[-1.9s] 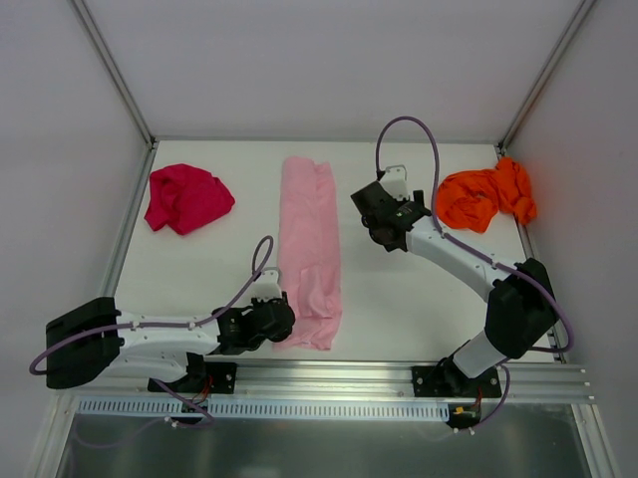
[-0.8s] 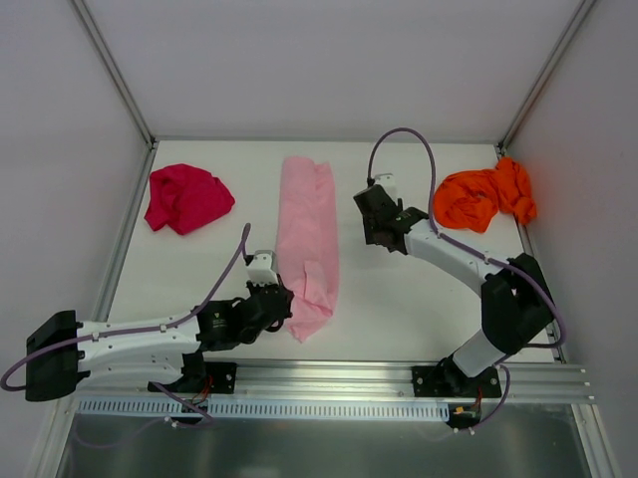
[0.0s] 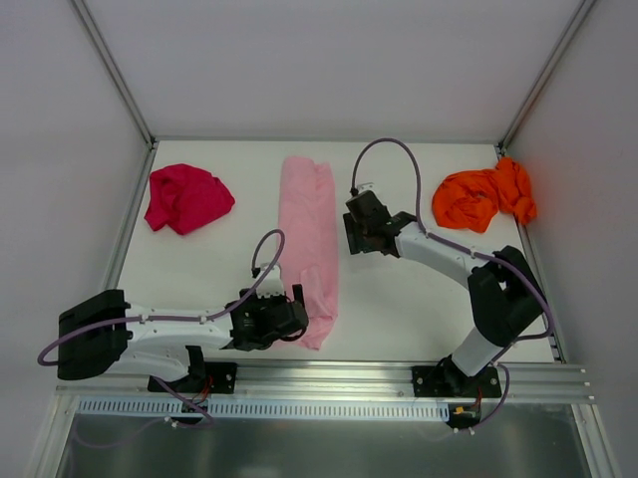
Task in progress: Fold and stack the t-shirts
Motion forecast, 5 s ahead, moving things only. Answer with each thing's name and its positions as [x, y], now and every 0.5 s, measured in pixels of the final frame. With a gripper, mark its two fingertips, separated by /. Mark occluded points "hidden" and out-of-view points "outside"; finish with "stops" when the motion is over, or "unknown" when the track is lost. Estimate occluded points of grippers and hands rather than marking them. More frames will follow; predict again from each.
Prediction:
pink t-shirt: [307, 252] [307, 252] [308, 253] [310, 255] [314, 260] [318, 264] [318, 264] [320, 265] [316, 264] [313, 257] [314, 253]
left gripper: [249, 292]/[297, 285] [243, 298]/[289, 288] [267, 294]/[303, 302] [291, 291]/[317, 316] [291, 297]/[322, 325] [289, 304]/[325, 333] [291, 303]/[329, 333] [316, 334]/[325, 341] [309, 332]/[313, 336] [300, 314]/[302, 317] [302, 304]/[304, 308]
right gripper: [352, 253]/[373, 250] [341, 254]/[361, 250] [334, 254]/[353, 250] [326, 254]/[344, 250] [328, 252]/[345, 248] [330, 250]/[347, 247] [331, 247]/[348, 244] [333, 246]/[350, 243] [334, 247]/[351, 244] [334, 251]/[350, 248] [331, 253]/[347, 250]

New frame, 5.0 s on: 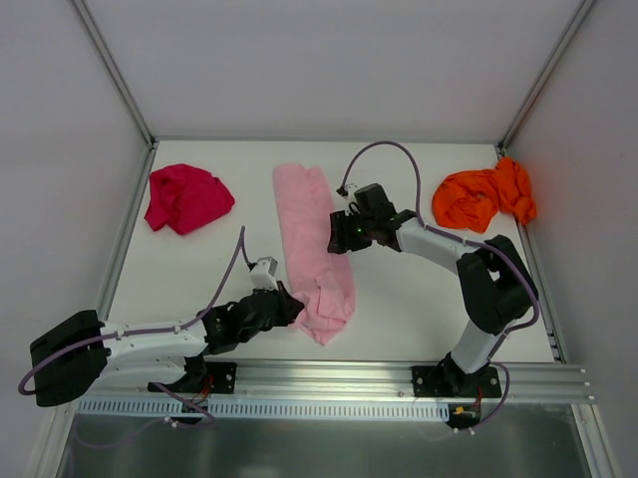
pink t-shirt: [314, 253] [313, 253] [311, 251] [309, 244] [308, 235] [309, 232] [310, 227] [309, 220] stops
left gripper: [302, 303]/[304, 307] [304, 302]/[307, 305] [304, 299]/[306, 302] [298, 280]/[301, 284] [295, 258]/[298, 262] [293, 251]/[296, 255] [295, 240]/[298, 244] [293, 220]/[301, 230] [277, 191]/[300, 217] [267, 194]/[293, 223] [258, 204]/[285, 233]
right gripper: [331, 253]/[347, 250] [323, 261]/[339, 258] [320, 267]/[336, 263] [319, 267]/[335, 264] [324, 265]/[337, 264] [337, 267]/[348, 266] [346, 252]/[354, 256] [340, 255]/[349, 260] [328, 263]/[340, 271] [323, 253]/[335, 259] [320, 238]/[330, 241]

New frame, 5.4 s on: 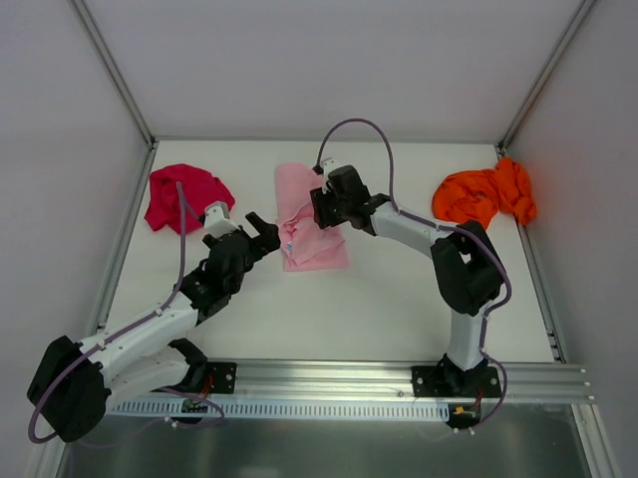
left gripper: [250, 213]/[278, 242] [257, 218]/[283, 246] [257, 218]/[283, 246] [256, 218]/[283, 246] [253, 219]/[281, 246] [249, 220]/[277, 247] [247, 223]/[275, 249] [245, 227]/[273, 255] [246, 232]/[273, 261] [258, 238]/[281, 268] [273, 241]/[296, 269]
right gripper: [318, 225]/[327, 226] [313, 247]/[325, 255] [307, 262]/[319, 266] [299, 261]/[311, 264] [298, 261]/[308, 263] [301, 260]/[308, 262] [304, 250]/[310, 253] [300, 211]/[310, 215] [306, 207]/[343, 165] [325, 220]/[362, 167] [339, 209]/[387, 158]

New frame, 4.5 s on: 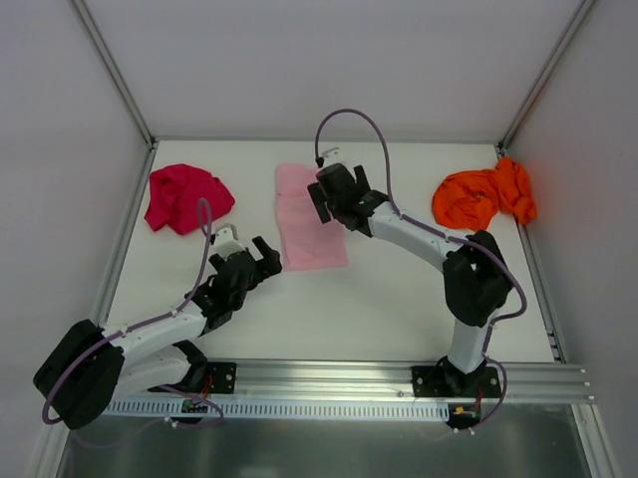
pink t-shirt: [309, 218] [309, 218] [309, 218] [310, 218] [311, 218] [313, 221] [310, 225] [302, 231] [296, 232] [293, 223] [289, 215]
left gripper: [257, 238]/[280, 268] [273, 241]/[295, 269] [279, 241]/[304, 265] [279, 238]/[308, 262] [279, 236]/[312, 258] [295, 252]/[309, 263] [301, 258]/[304, 262] [294, 248]/[297, 252] [288, 235]/[290, 239] [281, 217]/[284, 221] [274, 202]/[276, 206]
right gripper: [324, 221]/[360, 167] [338, 209]/[387, 158] [342, 213]/[389, 161] [344, 213]/[391, 161] [346, 212]/[394, 161] [348, 211]/[396, 159] [349, 211]/[398, 159] [350, 214]/[398, 162] [350, 219]/[397, 168] [348, 230]/[392, 178] [349, 239]/[391, 187]

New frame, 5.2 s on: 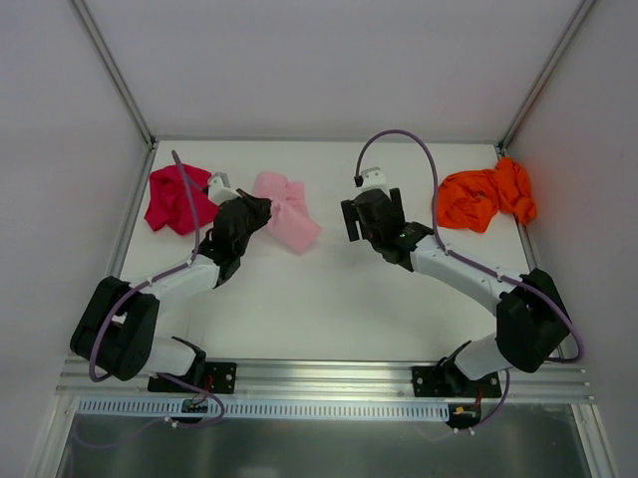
pink t-shirt: [285, 211] [286, 197] [277, 204] [276, 224] [285, 246] [298, 265] [302, 270] stops
left gripper: [269, 201]/[271, 206] [269, 179]/[271, 184] [262, 206]/[264, 211] [270, 239]/[272, 243] [291, 272]/[293, 276] [313, 284]/[327, 294] [276, 269]/[312, 270] [230, 264]/[278, 244] [225, 257]/[270, 235] [231, 247]/[259, 230] [245, 237]/[250, 234]
right gripper: [353, 240]/[397, 190] [354, 241]/[397, 191] [351, 239]/[395, 189] [342, 225]/[387, 177] [337, 216]/[382, 169] [338, 216]/[382, 168] [343, 241]/[385, 192] [346, 272]/[385, 221] [339, 287]/[375, 236] [322, 300]/[350, 262] [306, 300]/[329, 287]

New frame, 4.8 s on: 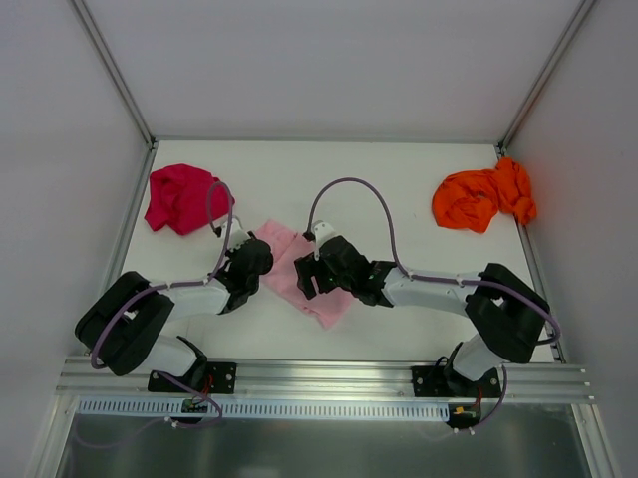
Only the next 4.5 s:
pink t-shirt: [306, 273] [303, 272] [301, 272] [321, 283] [323, 284] [323, 283] [323, 282] [322, 281] stops
left gripper: [246, 237]/[252, 234] [242, 236]/[247, 234] [250, 249]/[256, 253] [253, 251]/[258, 256] [248, 222]/[271, 250] [254, 225]/[274, 254] [257, 230]/[273, 257] [262, 248]/[268, 260] [264, 253]/[267, 257] [263, 248]/[266, 251]
right gripper: [309, 298]/[332, 284] [302, 303]/[323, 292] [304, 293]/[312, 295] [304, 292]/[310, 296] [302, 295]/[308, 299] [301, 293]/[307, 297] [301, 292]/[307, 296] [298, 291]/[304, 295] [302, 294]/[312, 295] [314, 298]/[352, 279]

